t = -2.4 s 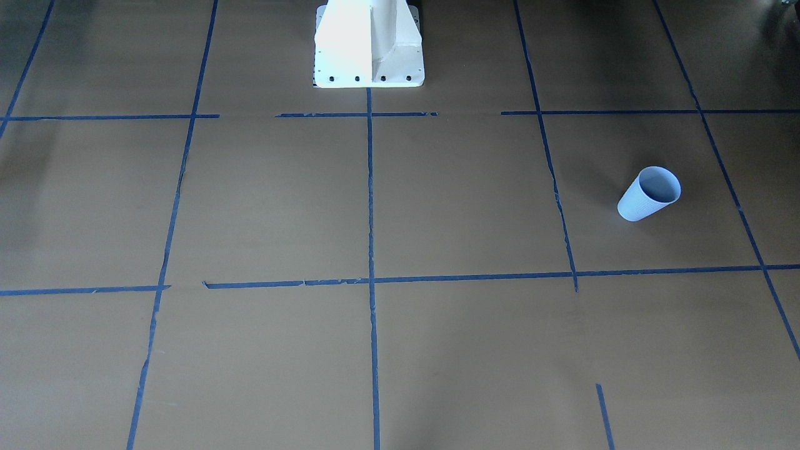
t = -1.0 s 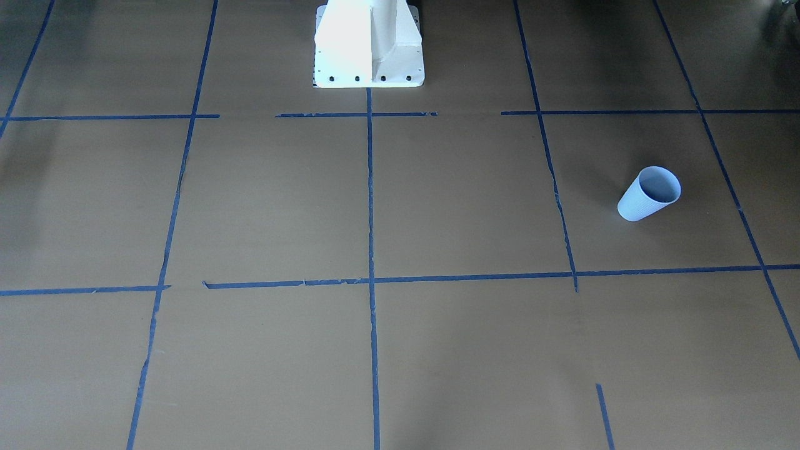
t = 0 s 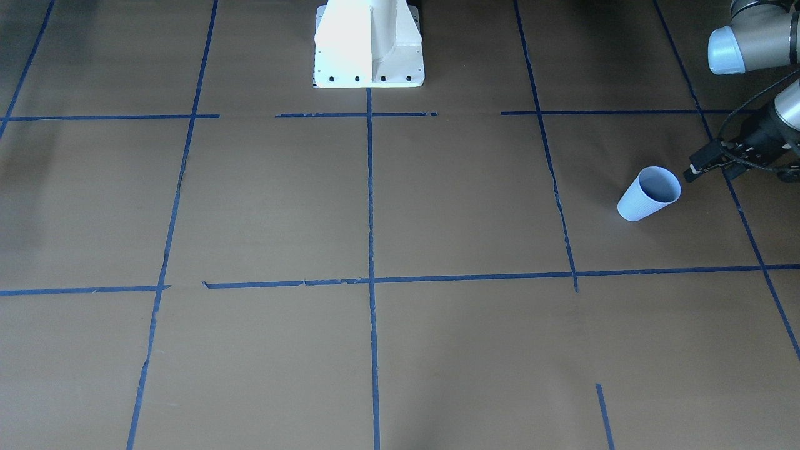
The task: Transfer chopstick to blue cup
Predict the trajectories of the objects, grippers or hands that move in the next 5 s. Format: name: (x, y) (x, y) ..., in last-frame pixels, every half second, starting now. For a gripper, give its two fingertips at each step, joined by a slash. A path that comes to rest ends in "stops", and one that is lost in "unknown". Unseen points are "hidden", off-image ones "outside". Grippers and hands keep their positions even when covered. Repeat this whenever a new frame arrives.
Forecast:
blue cup: (649, 194) (649, 194) (649, 194) (647, 191) (640, 186) (577, 174) (493, 178) (399, 191) (376, 193) stops
robot's left gripper: (726, 176)/(687, 178) (703, 182)/(664, 184) (689, 187)/(653, 189) (676, 192)/(658, 193) (663, 185)/(662, 185) (624, 173)/(622, 173) (475, 158)/(473, 159) (405, 181)/(403, 182) (382, 189)/(380, 190) (391, 188)/(389, 188) (401, 184)/(398, 185)

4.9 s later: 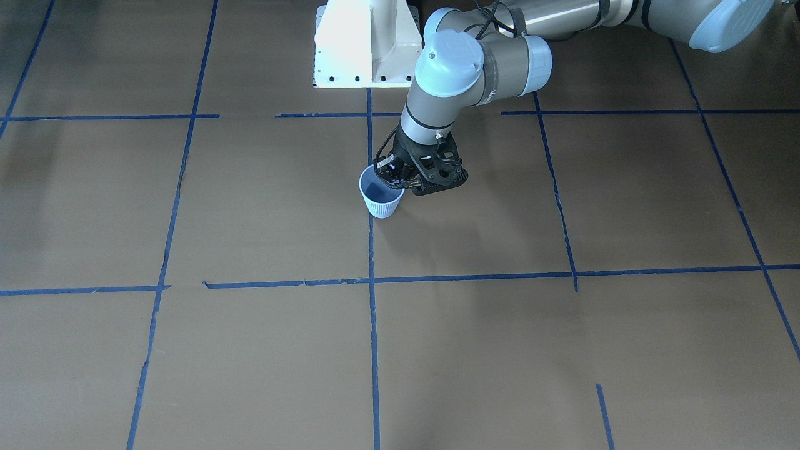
robot's left gripper: (401, 184)/(398, 185) (417, 178)/(383, 185) (445, 155)/(399, 165) (492, 143)/(443, 154) (513, 143)/(462, 155) (512, 138)/(461, 149) (510, 136)/(459, 146) (512, 136)/(461, 146) (510, 136)/(460, 146) (509, 135)/(459, 145) (529, 128)/(478, 135)

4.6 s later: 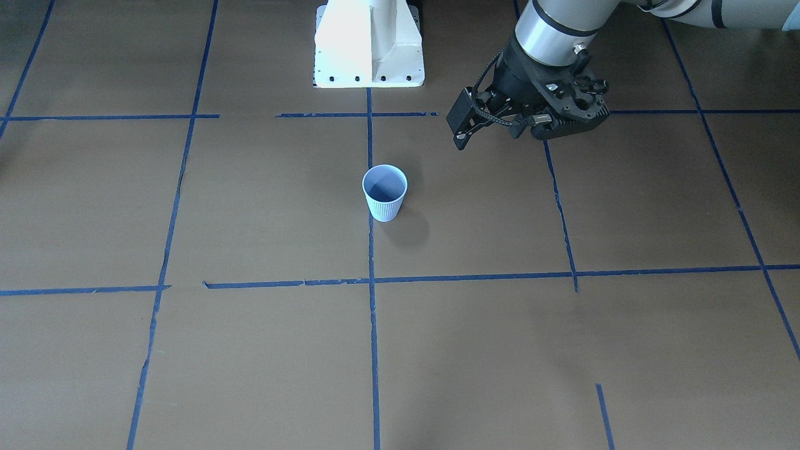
pink chopstick: hidden hidden hidden (70, 106) (194, 127) (329, 149) (405, 167) (396, 179) (387, 192) (381, 200) (381, 200)
robot's left gripper: (510, 134)/(459, 144) (544, 129)/(493, 136) (641, 140)/(587, 141) (739, 147)/(679, 143) outside/(758, 151) outside/(786, 154) outside/(791, 152) outside/(793, 152) outside outside outside
robot's right gripper: outside outside outside (5, 90)/outside (239, 113)/(232, 113) (379, 160)/(372, 161) (405, 171)/(399, 171) (387, 173)/(381, 173) (390, 157)/(364, 157) (318, 154)/(258, 158) (156, 161)/(92, 172)

